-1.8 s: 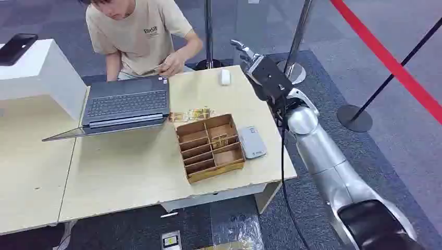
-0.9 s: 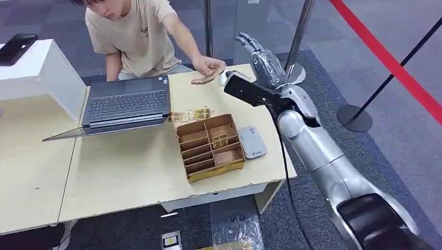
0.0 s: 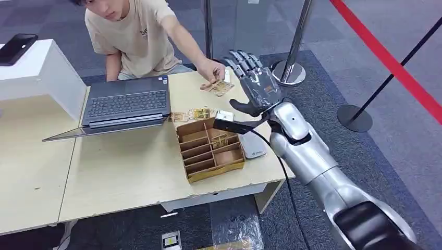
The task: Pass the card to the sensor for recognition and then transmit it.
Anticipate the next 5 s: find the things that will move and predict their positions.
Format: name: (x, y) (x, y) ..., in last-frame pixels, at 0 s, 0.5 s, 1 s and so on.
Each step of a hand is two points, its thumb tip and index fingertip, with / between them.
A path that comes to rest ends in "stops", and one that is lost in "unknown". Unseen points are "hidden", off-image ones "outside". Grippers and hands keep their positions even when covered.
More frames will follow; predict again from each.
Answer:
yellow patterned card: (218, 88) (228, 100) (229, 101) (230, 100) (234, 97) (260, 107) (263, 121) (262, 123) (263, 121) (263, 122) (258, 113)
yellow patterned card: (200, 113) (200, 113) (200, 113) (200, 113) (200, 113) (198, 115) (195, 116) (192, 116) (189, 115) stops
right robot hand: (231, 102)/(224, 59) (233, 110)/(218, 67) (229, 107)/(217, 83) (228, 105)/(219, 92) (232, 100)/(232, 89) (260, 108)/(264, 99) (263, 120)/(269, 114) (262, 124)/(268, 116) (261, 125)/(268, 116) (261, 127)/(268, 117) (256, 117)/(264, 106)
human hand on the left: (213, 82)/(220, 81) (220, 89)/(227, 88) (222, 93)/(228, 92) (220, 94)/(227, 92) (189, 100)/(196, 105) (174, 113)/(185, 118) (173, 115)/(183, 121) (174, 113)/(182, 119) (174, 111)/(181, 117) (175, 111)/(183, 117) (160, 76)/(161, 82)

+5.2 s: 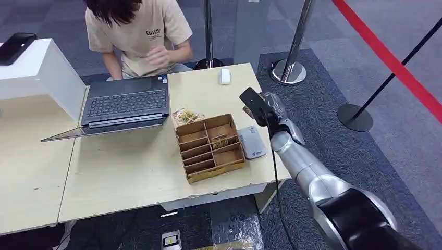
yellow patterned card: (254, 106) (250, 115) (245, 124) (253, 130) (261, 136) (262, 141) (264, 126) (279, 90) (238, 84) (216, 55) (229, 55)
right robot hand: (253, 110)/(261, 98) (249, 118)/(256, 106) (244, 126)/(250, 115) (251, 133)/(257, 122) (258, 139)/(265, 130) (260, 144)/(267, 135) (265, 127)/(270, 121) (280, 92)/(284, 84) (237, 87)/(240, 76) (216, 59)/(213, 48) (229, 59)/(224, 48)
human hand on the left: (151, 53)/(146, 59) (136, 46)/(131, 47) (122, 39)/(116, 35) (118, 34)/(115, 29) (115, 30)/(115, 24) (115, 27)/(117, 21) (118, 25)/(118, 19) (119, 30)/(119, 25) (138, 41)/(135, 46) (119, 25)/(113, 21) (159, 54)/(157, 60)

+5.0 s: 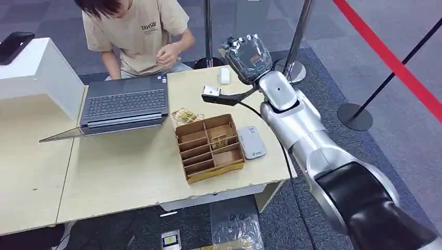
yellow patterned card: (229, 55) (234, 70) (238, 75) (215, 81) (193, 88) (190, 88) (188, 87) (186, 88) (186, 93) (186, 109) (185, 115)
right robot hand: (229, 59)/(224, 48) (234, 73)/(231, 64) (238, 79)/(233, 69) (230, 90)/(232, 65) (222, 101)/(231, 61) (218, 114)/(221, 76) (214, 127)/(212, 92) (211, 139)/(205, 105) (210, 143)/(206, 110) (214, 147)/(213, 121) (220, 150)/(218, 131)
human hand on the left: (159, 54)/(157, 60) (213, 76)/(211, 88) (230, 68)/(242, 86) (214, 77)/(223, 88) (199, 87)/(205, 90) (196, 85)/(201, 89) (193, 84)/(197, 88) (189, 84)/(191, 88) (179, 90)/(182, 97) (175, 107)/(181, 113) (172, 110)/(181, 117)

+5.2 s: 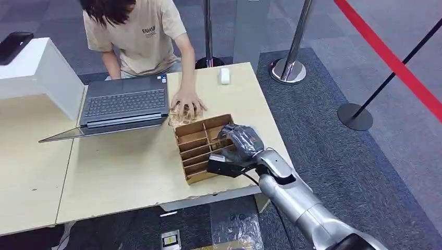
yellow patterned card: (185, 115) (186, 113) (186, 110) (186, 110) (186, 110) (187, 109) (187, 106) stops
yellow patterned card: (220, 142) (220, 142) (220, 142) (220, 142) (220, 142) (219, 139) (218, 126) (217, 88) (227, 78) (237, 67) (244, 60)
right robot hand: (222, 150)/(219, 135) (223, 147)/(220, 136) (221, 141)/(218, 124) (221, 141)/(219, 128) (221, 141)/(219, 132) (220, 140)/(218, 132) (221, 125)/(219, 117) (225, 83)/(225, 73) (233, 75)/(233, 64) (242, 67)/(241, 55) (249, 61)/(248, 49)
human hand on the left: (171, 108)/(180, 115) (173, 108)/(180, 117) (171, 108)/(179, 116) (172, 108)/(179, 116) (172, 108)/(179, 115) (173, 106)/(179, 115) (175, 104)/(180, 113) (178, 102)/(183, 111) (193, 93)/(199, 103) (208, 84)/(215, 94) (224, 73)/(231, 83)

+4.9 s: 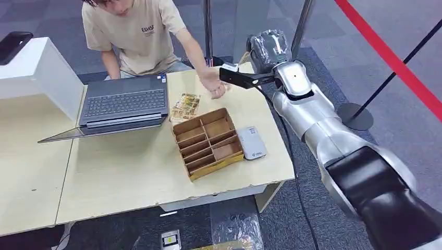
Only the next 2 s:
yellow patterned card: (244, 59) (244, 64) (190, 83) (171, 70) hidden
right robot hand: (249, 60)/(248, 48) (251, 64)/(249, 52) (244, 61)/(263, 28) (280, 104)/(279, 78) (305, 114)/(287, 84)
human hand on the left: (220, 77)/(227, 88) (241, 61)/(246, 65) (198, 77)/(202, 83) (177, 73)/(181, 77) (137, 73)/(133, 80)

